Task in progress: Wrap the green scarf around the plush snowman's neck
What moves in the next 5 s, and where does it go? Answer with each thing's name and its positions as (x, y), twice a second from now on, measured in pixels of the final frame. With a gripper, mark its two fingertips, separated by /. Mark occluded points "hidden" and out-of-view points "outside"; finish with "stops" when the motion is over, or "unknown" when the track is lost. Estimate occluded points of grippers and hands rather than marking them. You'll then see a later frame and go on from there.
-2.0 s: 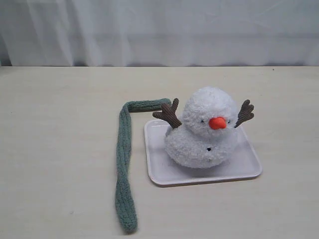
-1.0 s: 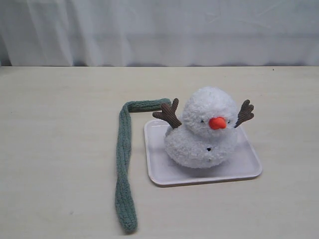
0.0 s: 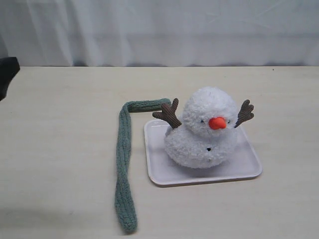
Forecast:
green scarf: (126, 154) (126, 154) (126, 154) (126, 154) (126, 154) (126, 154) (125, 154) (123, 152) (115, 142) (109, 95) (134, 67)
robot's left gripper: outside/(13, 63) (30, 105)/(73, 114) (66, 99)/(103, 107) (72, 135)/(103, 137) (109, 153)/(138, 157) (113, 160)/(139, 162) (116, 162)/(133, 164) (124, 164)/(125, 164) (108, 155)/(109, 155) (105, 74)/(106, 74) (145, 30)/(146, 30)

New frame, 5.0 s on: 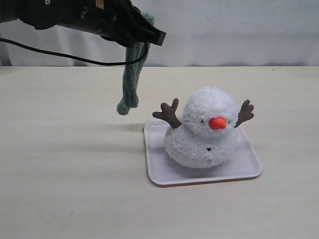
green scarf: (134, 67) (182, 46) (219, 47) (264, 64) (246, 105) (225, 110) (211, 101) (208, 112) (206, 120) (211, 123) (211, 123)
white plush snowman: (204, 129) (204, 129) (204, 129) (204, 129) (204, 129) (204, 129) (204, 130) (205, 131) (206, 133) (214, 134) (215, 133)
white rectangular tray: (202, 151) (202, 151) (202, 151) (202, 151) (202, 151) (202, 151) (202, 151) (202, 151) (202, 151) (207, 153) (208, 154)
robot's left gripper: (145, 30)/(146, 30) (192, 7)/(193, 8) outside outside (270, 68)/(270, 69) (231, 66)/(231, 67) (194, 69)/(194, 70) (196, 99)/(196, 100) (191, 113)/(191, 113) (198, 119)/(199, 119) (181, 105)/(200, 121)

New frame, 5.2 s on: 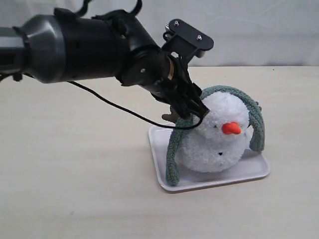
green scarf: (211, 123) (211, 123) (211, 123) (211, 123) (211, 123) (210, 123) (209, 123) (208, 123) (207, 124) (204, 125) (203, 125)
white plush snowman: (214, 132) (214, 132) (214, 132) (214, 132) (214, 132) (213, 133) (212, 133) (211, 133) (210, 132) (208, 133) (207, 133)
robot's left gripper: (174, 88)/(195, 106) (134, 30)/(135, 30) outside outside outside outside outside outside outside outside outside
robot's right gripper: outside outside outside outside (310, 52)/outside (241, 88)/(257, 78) (232, 97)/(246, 87) (230, 107)/(234, 104) (225, 105)/(226, 105) (229, 116)/(242, 110) (243, 92)/(258, 82)

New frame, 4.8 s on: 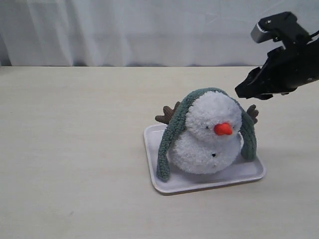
green scarf: (203, 125) (203, 125) (203, 125) (203, 125) (202, 131) (201, 136) (201, 135) stops
robot's left gripper: outside outside outside outside outside outside outside outside (83, 113)/(88, 119) (177, 118)/(194, 140) (166, 117)/(181, 136)
robot's right gripper: (236, 93)/(251, 85) (255, 149)/(271, 133) (247, 151)/(267, 136) (249, 142)/(258, 137) (242, 136)/(243, 135) (236, 172)/(237, 172) (230, 171)/(237, 170) (247, 162)/(265, 153) (242, 106)/(262, 98) (229, 91)/(248, 85) (227, 91)/(240, 86)

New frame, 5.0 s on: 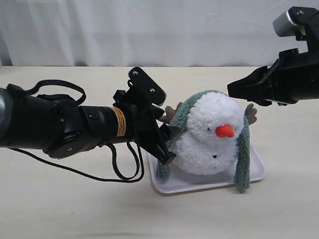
green scarf: (202, 134) (202, 133) (201, 130) (210, 132) (205, 136) (205, 138) (206, 139) (206, 140) (207, 142) (210, 144) (211, 143)
robot's left gripper: (166, 117)/(181, 136) (177, 137)/(177, 137) (168, 128)/(168, 128) (190, 121)/(191, 121) (177, 140)/(178, 141) (179, 150)/(180, 150) (180, 149)/(180, 149) (181, 148)/(182, 148) (188, 145)/(188, 145) (186, 140)/(192, 149) (175, 135)/(188, 155)
robot's right gripper: (227, 91)/(240, 86) (226, 92)/(239, 88) (223, 94)/(236, 90) (221, 86)/(234, 82) (217, 82)/(230, 80) (213, 79)/(226, 77) (228, 83)/(242, 81) (210, 86)/(219, 87) (210, 107)/(216, 107) (211, 97)/(217, 97) (235, 63)/(251, 61)

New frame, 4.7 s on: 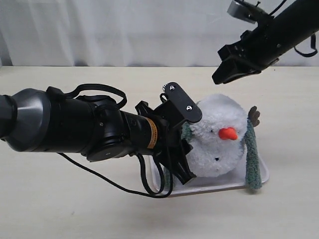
green scarf: (211, 143) (211, 143) (211, 143) (211, 143) (211, 142) (210, 144) (210, 150) (211, 156) (210, 159) stops
white plush snowman: (211, 135) (211, 135) (210, 135) (210, 135) (210, 135) (209, 135) (209, 138) (208, 140) (205, 141) (201, 140) (202, 139)
white rectangular tray: (207, 157) (207, 157) (207, 157) (206, 157) (206, 157) (206, 158) (205, 159) (205, 159) (203, 160) (200, 161) (200, 161)
robot's left gripper: (182, 138)/(192, 154) (174, 124)/(187, 144) (163, 144)/(175, 166) (180, 163)/(189, 186) (167, 148)/(178, 167) (176, 166)/(182, 178) (196, 165)/(196, 166) (197, 179)/(198, 180) (206, 181)/(206, 181) (204, 182)/(207, 186) (177, 169)/(195, 191)
robot's right gripper: (213, 81)/(221, 81) (249, 83)/(267, 80) (254, 156)/(277, 146) (243, 157)/(265, 149) (236, 156)/(257, 151) (235, 153)/(249, 150) (224, 164)/(226, 164) (223, 165)/(225, 165) (210, 171)/(211, 171) (203, 166)/(207, 167) (205, 179)/(223, 180)

